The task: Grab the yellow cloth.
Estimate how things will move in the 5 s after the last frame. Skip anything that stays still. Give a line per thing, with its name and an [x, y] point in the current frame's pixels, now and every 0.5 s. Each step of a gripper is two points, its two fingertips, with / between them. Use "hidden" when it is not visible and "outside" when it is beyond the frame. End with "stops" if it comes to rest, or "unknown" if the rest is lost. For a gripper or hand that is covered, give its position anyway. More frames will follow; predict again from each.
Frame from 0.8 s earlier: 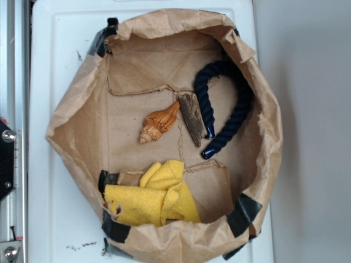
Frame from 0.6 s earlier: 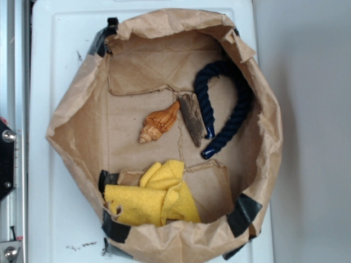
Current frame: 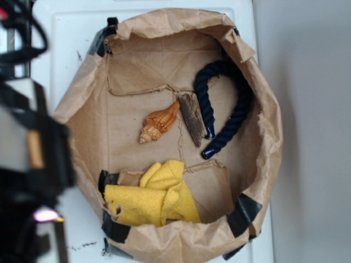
black robot gripper: outside [159, 188]/[190, 184] [151, 180]/[179, 177] [147, 175]/[174, 173] [125, 183]/[150, 185] [115, 200]/[139, 206] [123, 209]/[145, 218] [138, 203]/[160, 209] [145, 181]/[167, 187] [128, 121]/[155, 126] [122, 105]/[150, 109]

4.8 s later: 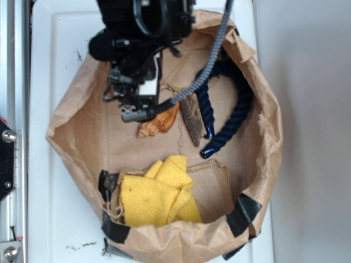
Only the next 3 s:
yellow cloth: [158, 196] [159, 198] [159, 201] [162, 203] [164, 202] [163, 200] [161, 198]
black robot gripper: [118, 85]/[148, 89] [126, 134]/[153, 139] [134, 183]/[158, 190] [148, 206]/[168, 213] [157, 199]/[177, 207] [158, 188]/[178, 196] [154, 185]/[177, 192]

